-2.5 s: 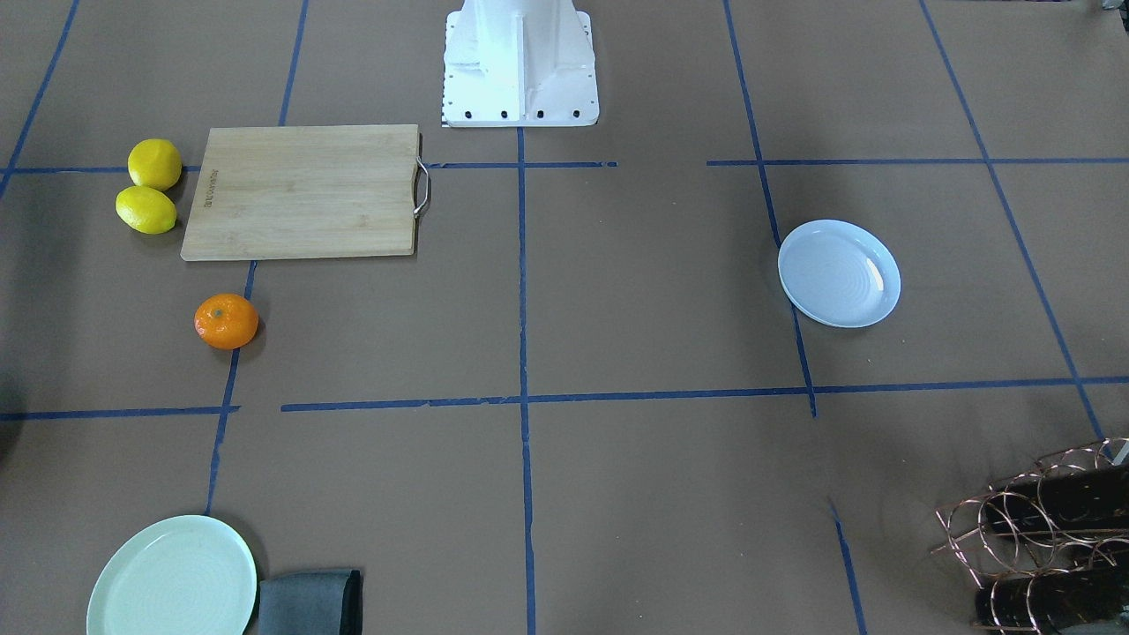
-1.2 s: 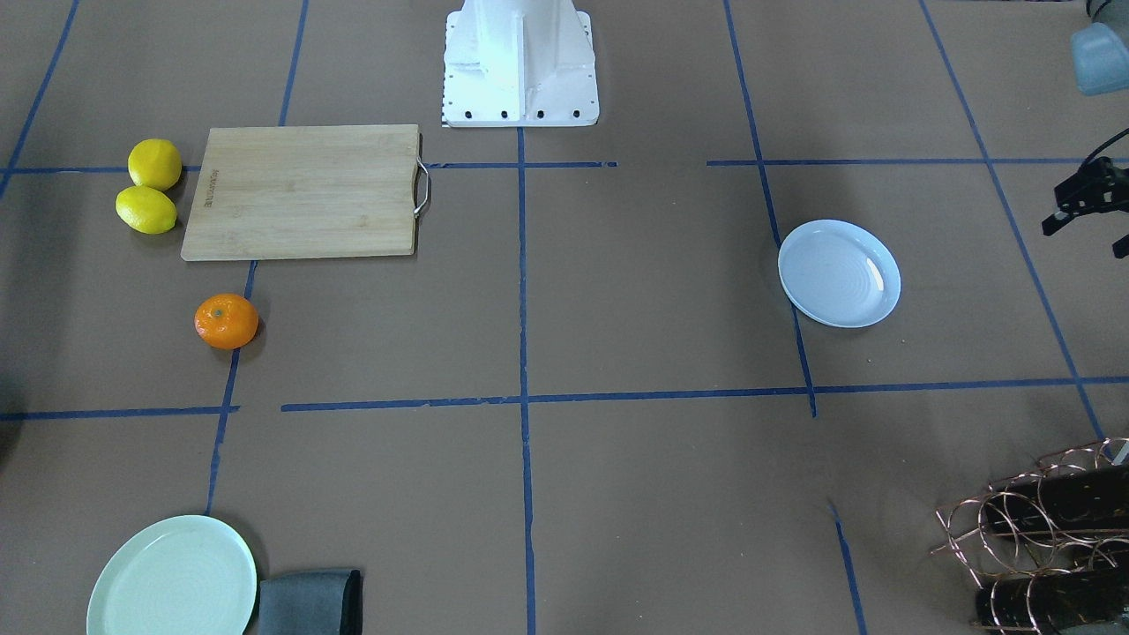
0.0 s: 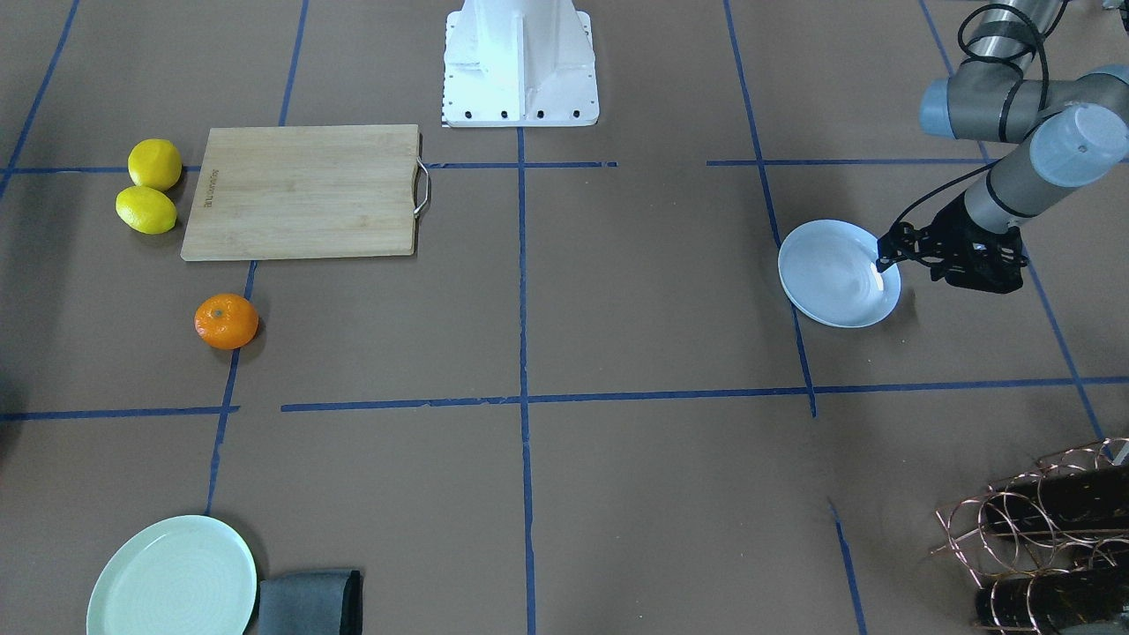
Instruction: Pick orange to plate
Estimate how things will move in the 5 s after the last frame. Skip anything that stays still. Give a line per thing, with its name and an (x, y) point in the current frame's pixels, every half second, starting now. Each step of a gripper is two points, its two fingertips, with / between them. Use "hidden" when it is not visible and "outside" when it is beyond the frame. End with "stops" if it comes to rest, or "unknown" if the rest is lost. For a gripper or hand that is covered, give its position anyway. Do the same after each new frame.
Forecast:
pale blue plate: (838, 273) (779, 276) (719, 280) (659, 283) (595, 288) (531, 294) (517, 295) stops
robot's left gripper: (928, 276)/(877, 268) (905, 281)/(878, 277) (856, 282)/(855, 281) (714, 279)/(713, 279) (594, 289)/(592, 289) (578, 286)/(577, 286) (576, 280)/(559, 279) (585, 278)/(545, 274) (585, 280)/(545, 277) (589, 280)/(549, 277) (592, 285)/(552, 283)
robot's right gripper: outside outside outside outside outside outside outside (146, 291)/(83, 299) (242, 300)/(181, 301) (252, 308)/(189, 306) (262, 309)/(200, 307)

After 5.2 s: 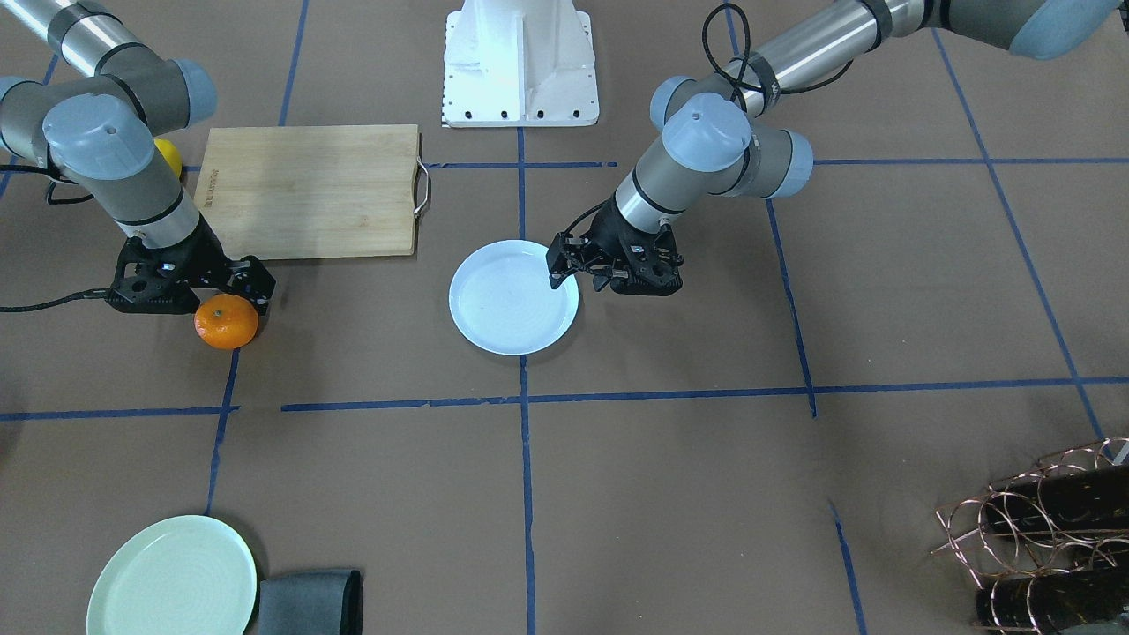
orange: (226, 321) (226, 321) (248, 317) (329, 302) (411, 286) (469, 279) (492, 284) (501, 287) (504, 289) (509, 291) (515, 293)
robot's left gripper: (592, 285)/(552, 283) (590, 281)/(548, 277) (623, 263)/(577, 255) (739, 248)/(686, 233) (884, 248)/(827, 227) (989, 244)/(926, 219) (997, 242)/(934, 217) (997, 242)/(935, 217) (997, 242)/(935, 217) (998, 242)/(935, 217) (1012, 245)/(948, 219)
robot's right gripper: (263, 311)/(201, 309) (264, 324)/(201, 321) (257, 331)/(203, 328) (283, 330)/(230, 328) (416, 306)/(366, 303) (512, 284)/(464, 280) (525, 290)/(478, 286) (527, 301)/(480, 297) (530, 301)/(483, 296) (516, 282)/(458, 280) (341, 280)/(279, 280)

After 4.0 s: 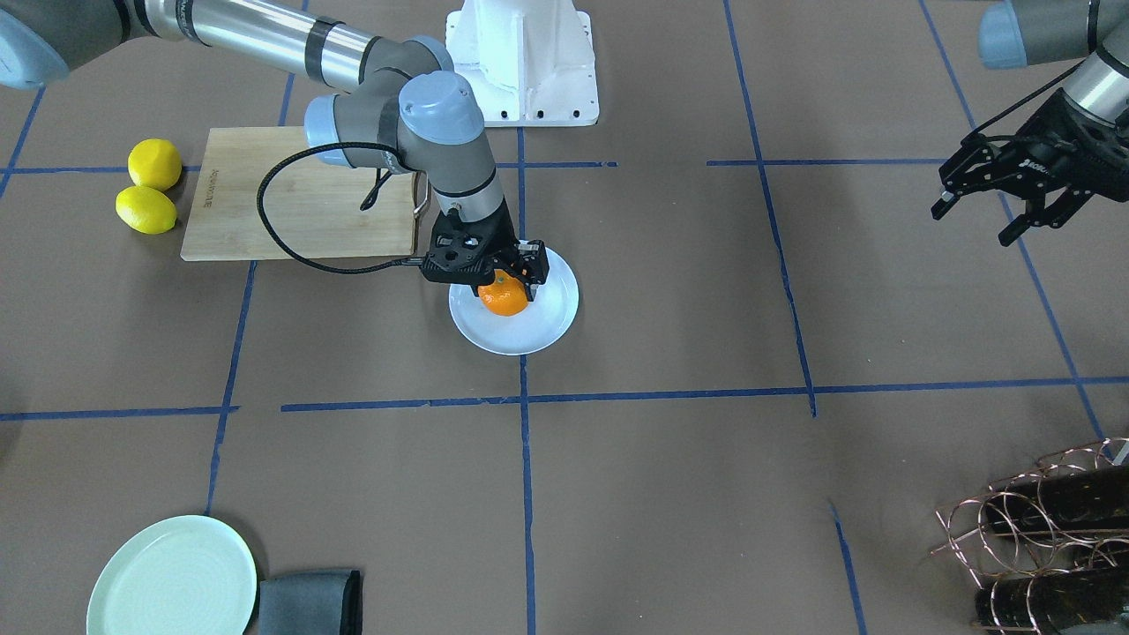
robot's left gripper: (997, 242)/(934, 217) (998, 242)/(935, 217) (1018, 245)/(953, 220) outside/(1094, 221) outside outside outside outside outside outside outside
robot's right gripper: (531, 300)/(483, 296) (510, 280)/(451, 278) (323, 283)/(261, 283) (55, 303)/outside outside outside outside outside outside outside outside

